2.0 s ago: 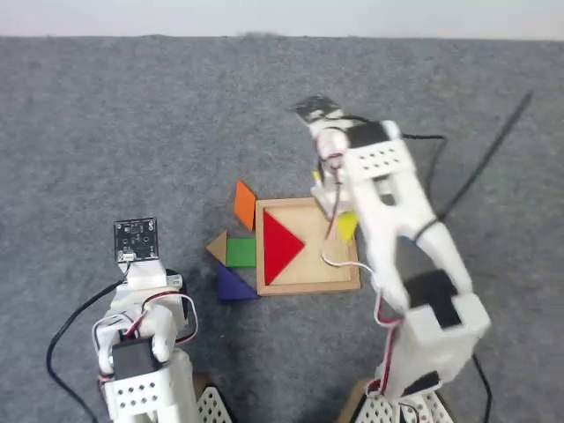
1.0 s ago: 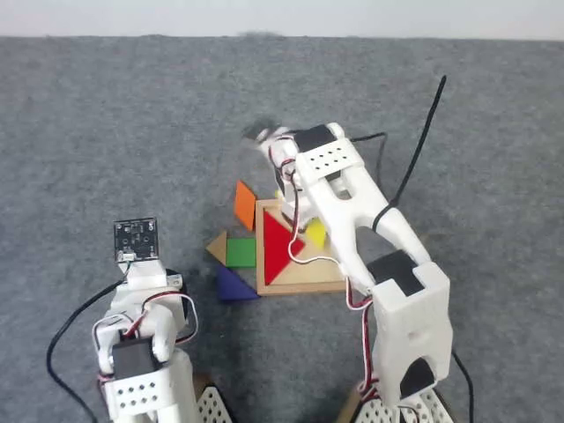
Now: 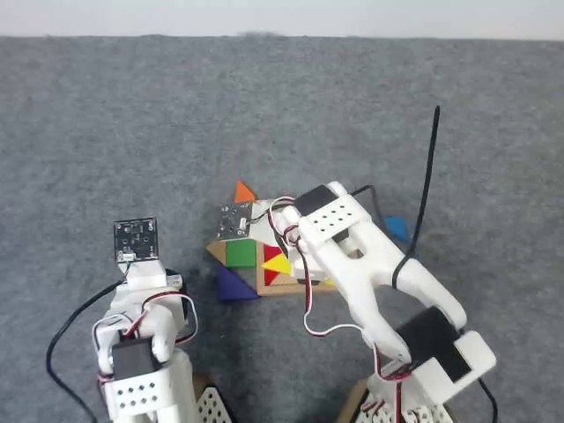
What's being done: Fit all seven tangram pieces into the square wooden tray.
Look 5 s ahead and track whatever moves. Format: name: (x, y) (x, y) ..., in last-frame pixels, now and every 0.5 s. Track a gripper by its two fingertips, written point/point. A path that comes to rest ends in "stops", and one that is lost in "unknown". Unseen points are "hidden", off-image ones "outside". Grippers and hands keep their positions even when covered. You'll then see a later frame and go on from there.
left gripper: (162, 282)/(175, 280) (162, 282)/(175, 280) (162, 282)/(175, 280) (162, 282)/(175, 280) (162, 282)/(175, 280) (162, 282)/(175, 280) (165, 282)/(178, 280) (180, 280)/(193, 281) (148, 266)/(160, 271) (209, 207)/(224, 212) (223, 201)/(245, 209)
right gripper: (308, 280)/(315, 249) (312, 281)/(316, 249) (304, 251)/(313, 237) (298, 242)/(307, 236) (300, 247)/(308, 241) (328, 254)/(337, 250) (362, 275)/(372, 271) (406, 290)/(417, 288) (410, 294)/(420, 293) stops

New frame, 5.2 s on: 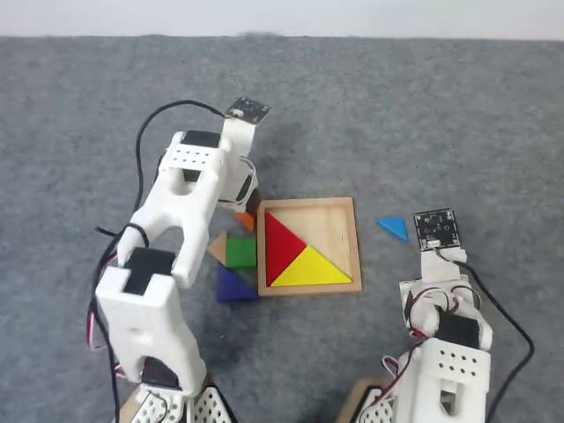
orange parallelogram: (244, 205) (237, 204) (235, 185) (262, 192) (297, 207) (311, 215) (313, 222) stops
left gripper: (229, 199)/(253, 208) (226, 202)/(252, 209) (224, 181)/(251, 188) (256, 186)/(272, 200) (295, 197)/(298, 220) (311, 203)/(307, 231) (301, 195)/(300, 225) (255, 172)/(273, 189) (192, 228)/(210, 234) (168, 237)/(182, 238) (165, 236)/(178, 237)
right gripper: (408, 294)/(419, 293) (407, 294)/(418, 293) (407, 294)/(418, 293) (407, 294)/(418, 293) (407, 294)/(418, 293) (403, 295)/(414, 293) (403, 295)/(413, 293) (397, 290)/(407, 288) (373, 261)/(383, 258) (322, 222)/(331, 218) (305, 216)/(314, 212)

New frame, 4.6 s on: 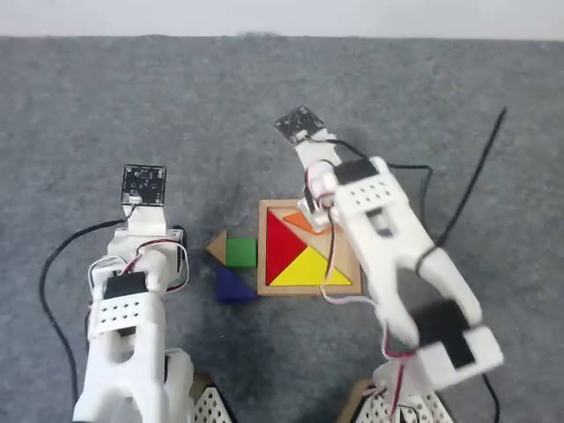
orange parallelogram: (313, 222) (313, 222) (313, 222) (313, 222) (315, 223) (316, 227) (319, 233) (321, 239) (322, 242) (324, 243) (328, 248)
right gripper: (310, 214)/(319, 210) (304, 217)/(313, 212) (309, 236)/(318, 232) (288, 194)/(297, 189) (296, 204)/(305, 200) (305, 213)/(314, 209) (316, 219)/(325, 215) (325, 225)/(334, 221) (328, 238)/(337, 233) (315, 240)/(324, 235) (293, 231)/(302, 226)

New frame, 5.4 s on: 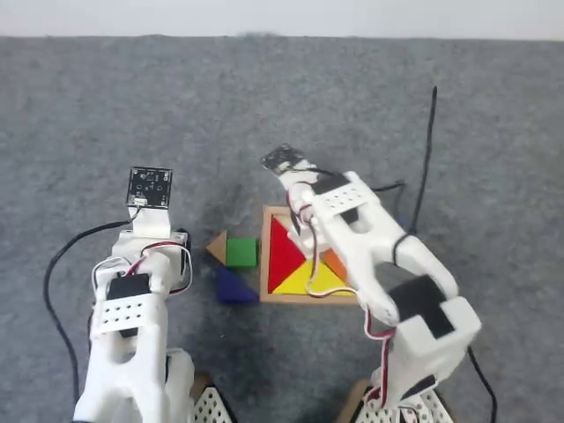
large yellow triangle: (313, 280) (324, 282) (330, 282) (332, 282) stops
orange parallelogram: (335, 257) (353, 261) (361, 263) (364, 264) (366, 264) (367, 264) (366, 258) (366, 249) stops
square wooden tray: (312, 256) (325, 257) (331, 257) (333, 257) (335, 257) stops
large red triangle: (284, 255) (297, 253) (303, 253) (305, 254) stops
right gripper: (302, 244)/(311, 240) (326, 235)/(334, 231) (339, 236)/(348, 232) (347, 243)/(356, 239) (354, 250)/(363, 246) (355, 255)/(363, 251) (355, 267)/(364, 264) (360, 280)/(368, 276) (359, 268)/(368, 264) (358, 250)/(366, 246) (355, 230)/(364, 227)

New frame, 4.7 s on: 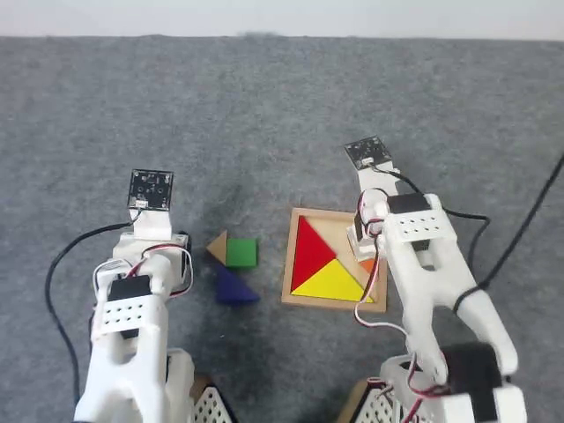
orange parallelogram: (368, 251) (368, 252) (368, 259) (368, 267) (368, 270) stops
small tan triangle: (219, 248) (219, 248) (219, 248) (219, 248) (219, 248) (219, 248) (218, 248) (217, 248) (216, 236) (216, 220) (267, 236)
left gripper: (171, 241)/(184, 242) (170, 241)/(183, 242) (171, 242)/(184, 243) (173, 243)/(186, 244) (181, 245)/(197, 247) (189, 246)/(207, 251) (197, 247)/(217, 252) (205, 247)/(226, 251) (206, 233)/(229, 237) (206, 216)/(229, 220) (257, 230)/(280, 235)
right gripper: (357, 242)/(366, 239) (354, 225)/(363, 223) (352, 227)/(362, 224) (357, 237)/(366, 234) (372, 249)/(382, 246) (388, 261)/(398, 259) (400, 273)/(410, 271) (406, 285)/(416, 283) stops

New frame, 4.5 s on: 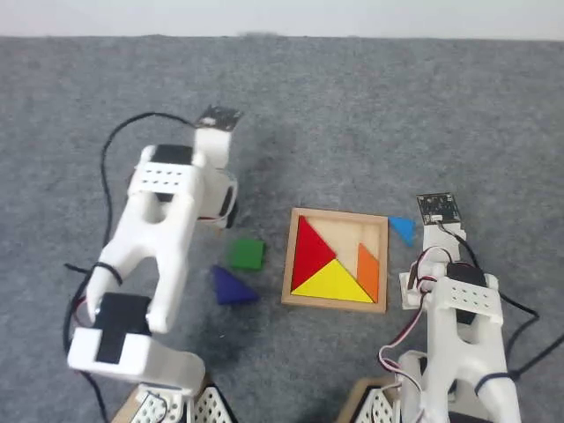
small tan triangle: (216, 220) (267, 236) (319, 251) (350, 260) stops
left gripper: (206, 216)/(229, 220) (257, 230)/(280, 235) (309, 244)/(331, 250) (319, 246)/(342, 251) (269, 227)/(293, 232) (219, 209)/(243, 213) (213, 232)/(238, 238) (226, 251)/(257, 257) (230, 251)/(265, 259) (232, 239)/(266, 247) (280, 225)/(310, 240)

